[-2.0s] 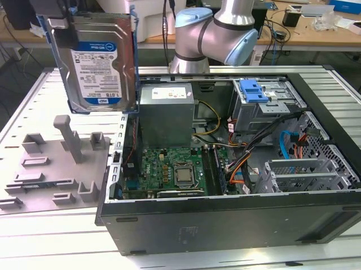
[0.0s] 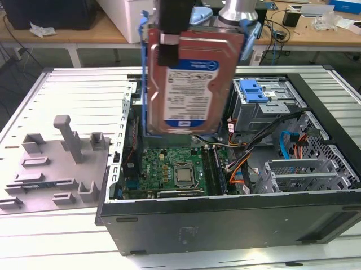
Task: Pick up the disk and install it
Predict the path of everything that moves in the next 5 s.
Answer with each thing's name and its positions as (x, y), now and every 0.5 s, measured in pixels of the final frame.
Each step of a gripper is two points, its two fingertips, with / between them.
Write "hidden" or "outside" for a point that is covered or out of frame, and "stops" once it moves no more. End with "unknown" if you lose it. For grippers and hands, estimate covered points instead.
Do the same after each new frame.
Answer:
hard disk in blue caddy: (191, 80) (213, 84) (231, 88) (241, 90) (247, 91) (251, 91) (255, 92) (262, 91) (273, 90) (278, 90) (282, 90)
gripper: (169, 58)/(172, 69) (192, 62)/(196, 73) (214, 65)/(220, 78) (221, 67)/(228, 80) (221, 67)/(228, 80) (222, 67)/(229, 80) (226, 67)/(233, 80) (235, 68)/(242, 80) (246, 68)/(255, 80) (252, 68)/(261, 80) (253, 68)/(261, 80)

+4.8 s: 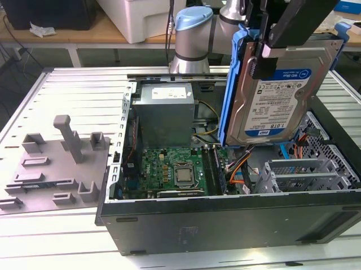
hard disk in blue caddy: (280, 89) (284, 92) (287, 95) (290, 97) (295, 99) (298, 102) (302, 105) (307, 107) (312, 108) (317, 108) (322, 109)
gripper: (253, 68)/(261, 80) (253, 69)/(262, 81) (255, 71)/(263, 84) (262, 76)/(271, 90) (270, 78)/(279, 92) (272, 81)/(281, 95) (277, 84)/(285, 99) (283, 86)/(290, 100) (289, 87)/(297, 101) (294, 88)/(303, 102) (300, 88)/(310, 102)

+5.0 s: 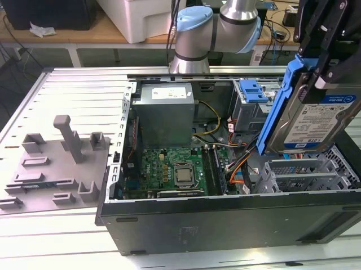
hard disk in blue caddy: (322, 109) (327, 109) (332, 110) (336, 112) (338, 113) (339, 115) (338, 118) (337, 120) (335, 122) (334, 124) (333, 126)
gripper: (300, 88)/(310, 102) (306, 89)/(315, 103) (310, 90)/(320, 104) (315, 91)/(325, 105) (315, 93)/(325, 107) (317, 95)/(327, 109) (317, 97)/(327, 111) (316, 100)/(325, 114) (314, 103)/(324, 117) (314, 104)/(323, 118) (313, 106)/(322, 120)

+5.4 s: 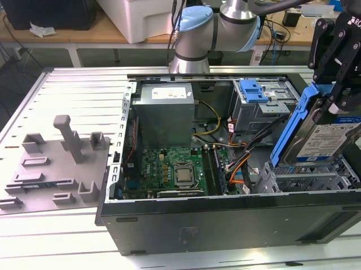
hard disk in blue caddy: (332, 127) (332, 128) (331, 129) (330, 130) (330, 132) (329, 133) (328, 134) (328, 135) stops
gripper: (312, 107)/(321, 121) (312, 109)/(321, 123) (311, 110)/(320, 124) (311, 111)/(320, 125) (310, 112)/(319, 126) (310, 114)/(319, 128) (309, 116)/(318, 129) (308, 117)/(317, 131) stops

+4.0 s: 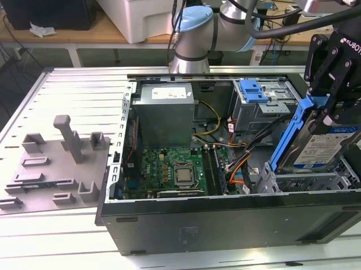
hard disk in blue caddy: (328, 136) (328, 137) (328, 137) (328, 138) (328, 138) (331, 134) (333, 130) (336, 126) stops
gripper: (308, 117)/(317, 131) (308, 118)/(317, 132) (308, 120)/(317, 133) (308, 121)/(316, 134) (308, 121)/(316, 135) (309, 120)/(317, 134) (313, 113)/(322, 126) (316, 107)/(325, 120) stops

